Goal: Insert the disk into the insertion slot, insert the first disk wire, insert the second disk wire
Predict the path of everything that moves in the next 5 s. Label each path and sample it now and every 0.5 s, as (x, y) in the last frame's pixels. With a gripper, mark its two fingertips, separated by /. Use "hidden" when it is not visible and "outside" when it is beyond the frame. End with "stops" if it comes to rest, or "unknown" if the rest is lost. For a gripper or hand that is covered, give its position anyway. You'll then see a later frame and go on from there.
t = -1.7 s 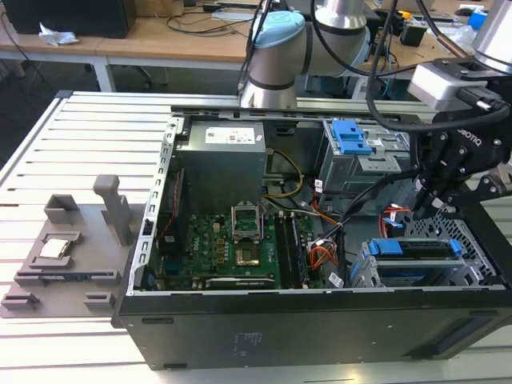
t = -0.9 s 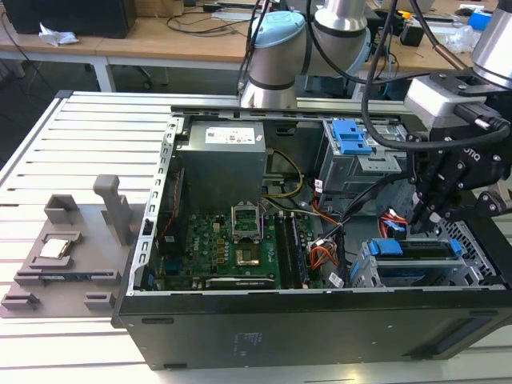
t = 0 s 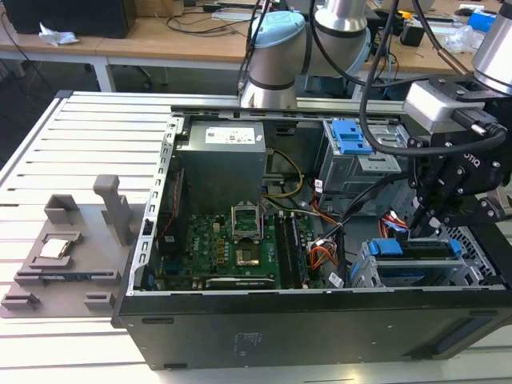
multicolored disk power cable: (393, 222) (392, 222) (393, 221) (396, 220) (399, 221) (402, 223) (404, 225) (407, 227) stops
gripper: (421, 224)/(425, 228) (420, 223)/(423, 228) (419, 221)/(422, 225) (424, 219)/(427, 223) (424, 219)/(427, 224) (427, 222)/(430, 227) (432, 227)/(435, 232) (434, 231)/(437, 235) stops

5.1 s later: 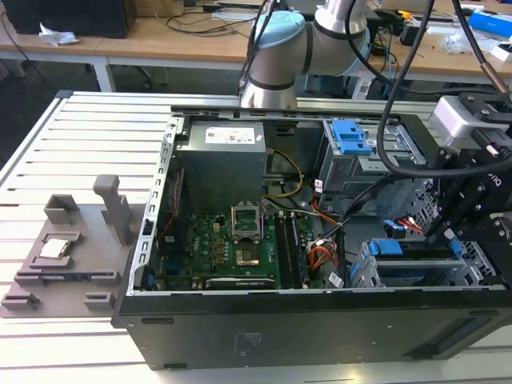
gripper: (437, 232)/(440, 236) (437, 233)/(440, 238) (435, 235)/(438, 239) (435, 235)/(437, 240) (434, 232)/(440, 241) (443, 218)/(449, 227) (451, 215)/(451, 215) (451, 215)/(451, 215) (451, 215)/(452, 215) (447, 210)/(453, 220) (427, 216)/(433, 226)

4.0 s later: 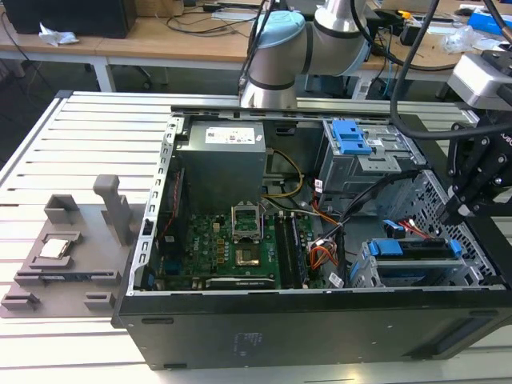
gripper: (451, 215)/(452, 215) (447, 210)/(453, 220) (427, 216)/(433, 226) (405, 222)/(410, 231) (399, 223)/(404, 231) (401, 229)/(406, 238) (401, 230)/(407, 238) (402, 231)/(406, 237) (402, 231)/(406, 237) (407, 229)/(410, 234) (409, 230)/(409, 230)

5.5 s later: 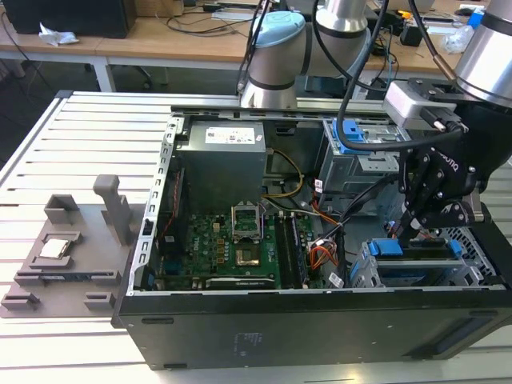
blue SATA data cable: (398, 229) (402, 229) (406, 229) (410, 229) (413, 231) stops
gripper: (409, 230)/(409, 230) (409, 230)/(409, 230) (421, 229)/(421, 230) (422, 230)/(422, 230) (425, 230)/(425, 231) stops

